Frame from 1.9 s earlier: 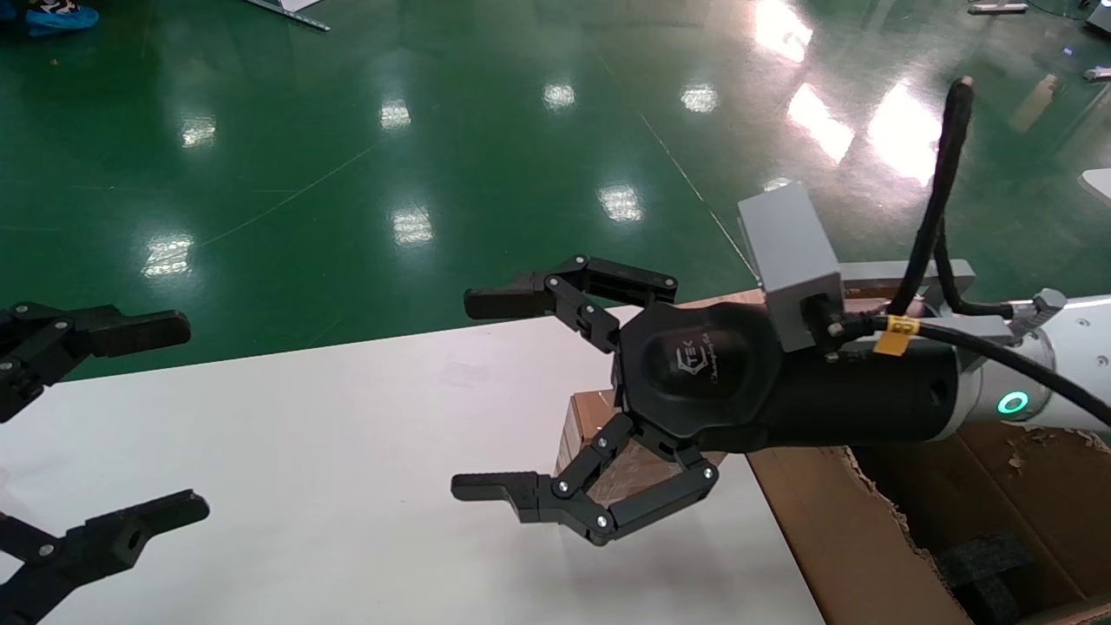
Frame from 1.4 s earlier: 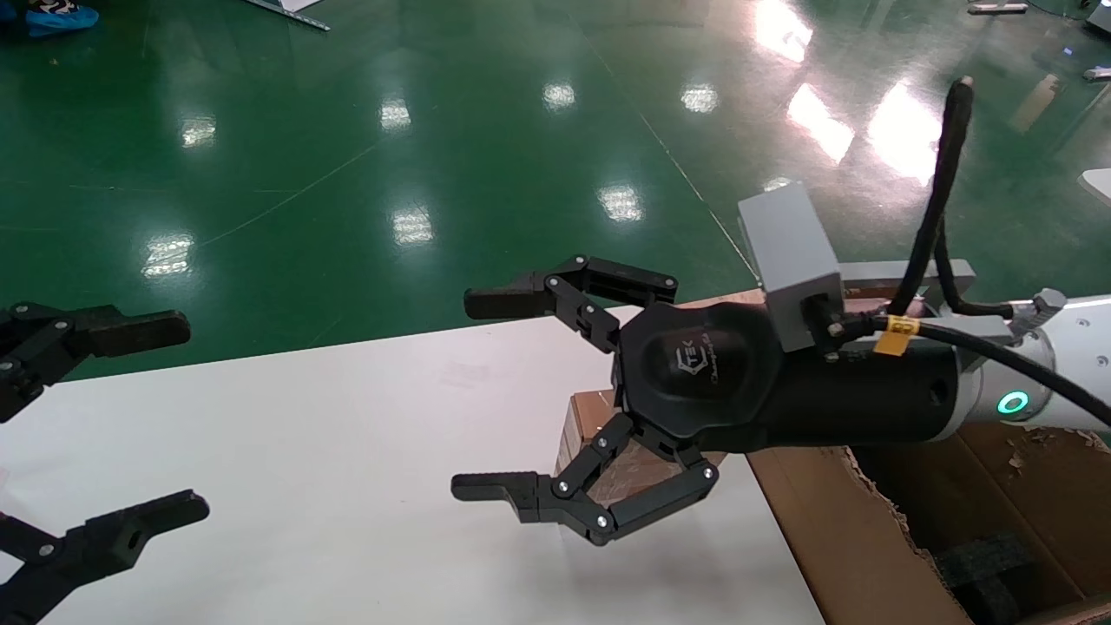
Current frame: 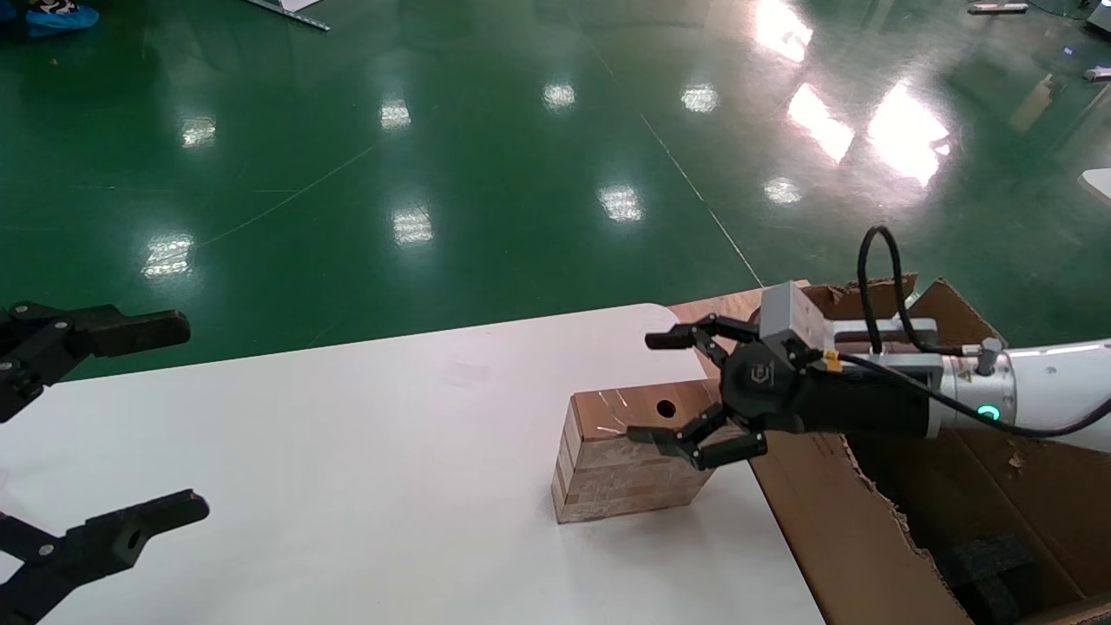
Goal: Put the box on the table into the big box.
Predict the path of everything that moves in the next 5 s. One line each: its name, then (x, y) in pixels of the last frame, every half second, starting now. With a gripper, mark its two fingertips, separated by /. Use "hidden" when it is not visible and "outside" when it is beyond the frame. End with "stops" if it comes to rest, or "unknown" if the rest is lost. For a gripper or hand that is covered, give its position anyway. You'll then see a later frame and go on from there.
small brown cardboard box: (641, 450) (641, 450) (641, 450) (641, 450) (641, 450) (641, 450) (642, 453) (644, 450) (653, 326) (895, 298) (993, 335)
robot's left gripper: (81, 498)/(71, 338) (81, 498)/(71, 338) (81, 498)/(71, 338) (81, 498)/(71, 338) (81, 498)/(71, 338) (81, 498)/(71, 338) (84, 494)/(74, 340) (102, 469)/(92, 352) (118, 430)/(113, 378) (120, 409)/(119, 397) (120, 407)/(119, 399)
robot's right gripper: (628, 426)/(641, 352) (649, 444)/(661, 373) (644, 449)/(654, 377) (642, 454)/(652, 382) (643, 455)/(652, 383) (642, 454)/(651, 384) (637, 446)/(645, 393) (632, 430)/(637, 398) (660, 299)/(667, 268) (878, 186)/(896, 160) (985, 275)/(1007, 261)

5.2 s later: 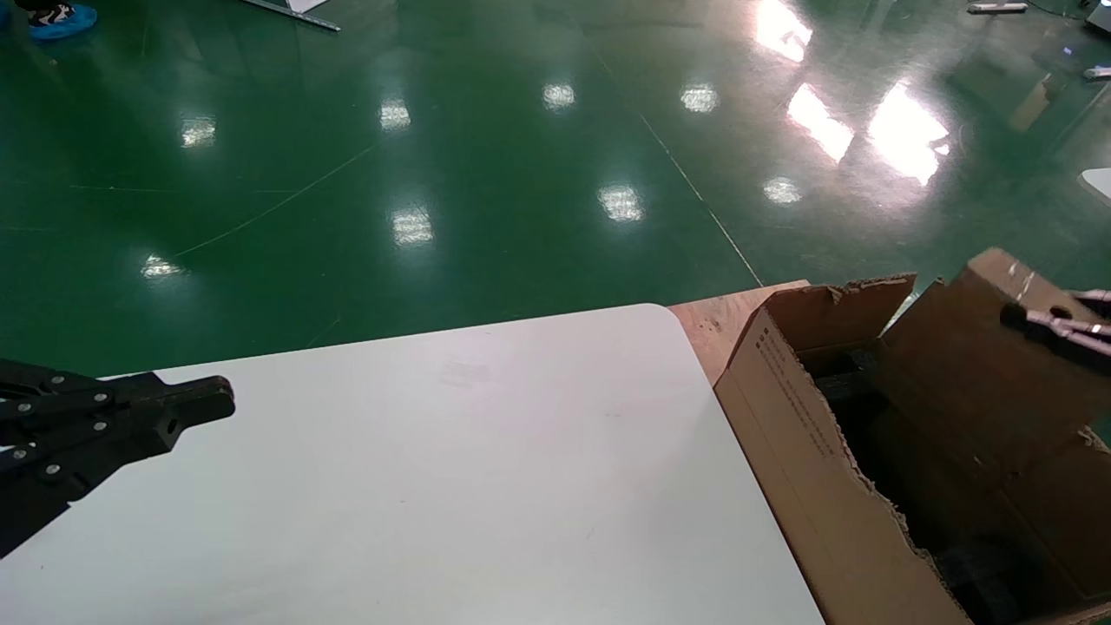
small brown cardboard box: (995, 368) (996, 401) (1003, 419) (1010, 431) (1014, 440) (1017, 450) (1019, 459) (1005, 458) (946, 448) (929, 477) (918, 495)
robot's left gripper: (120, 407)/(119, 399) (120, 407)/(119, 399) (120, 407)/(119, 399) (120, 407)/(119, 399) (120, 407)/(119, 399) (120, 407)/(119, 399) (120, 407)/(119, 399) (120, 408)/(119, 397) (118, 428)/(113, 380) (102, 468)/(93, 353) (84, 493)/(74, 340)
robot's right gripper: (987, 307)/(1009, 295) (1001, 345)/(1025, 337) (1015, 367)/(1040, 361) (1031, 376)/(1057, 371) (1034, 388)/(1061, 384) (1037, 404)/(1065, 400) (1039, 416)/(1067, 412) (1039, 420)/(1068, 416) (1036, 425)/(1078, 420) (1004, 395)/(1062, 384) (923, 294)/(980, 270)

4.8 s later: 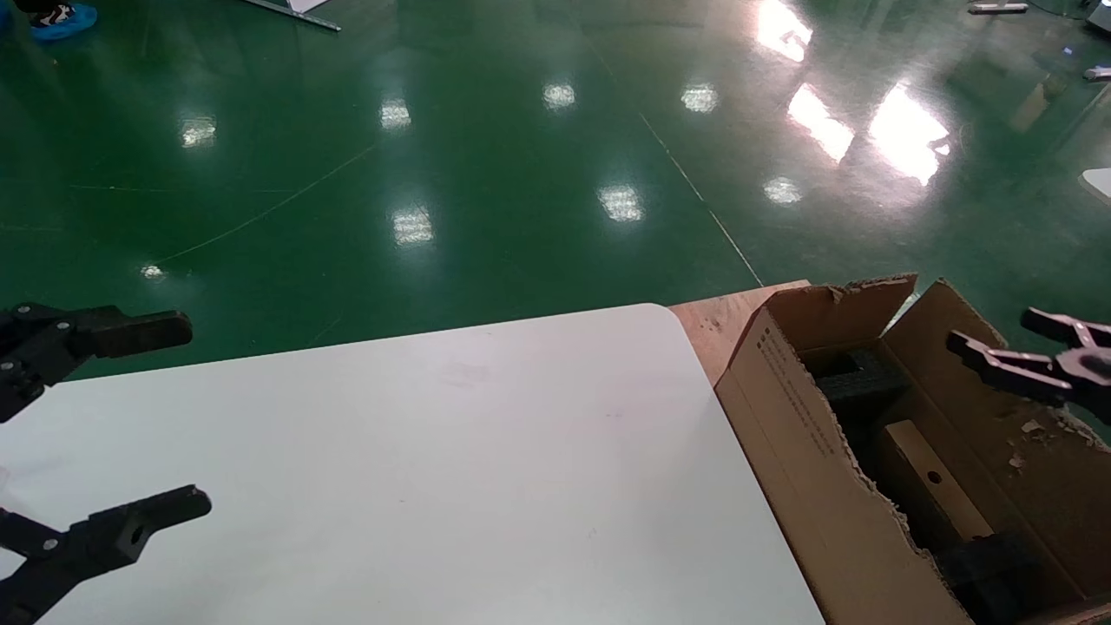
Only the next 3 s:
robot's right gripper: (957, 337)/(1016, 318) (869, 228)/(923, 194) (842, 200)/(894, 161) (779, 196)/(824, 150) (685, 212)/(719, 152) (586, 272)/(611, 189) (483, 414)/(495, 286)

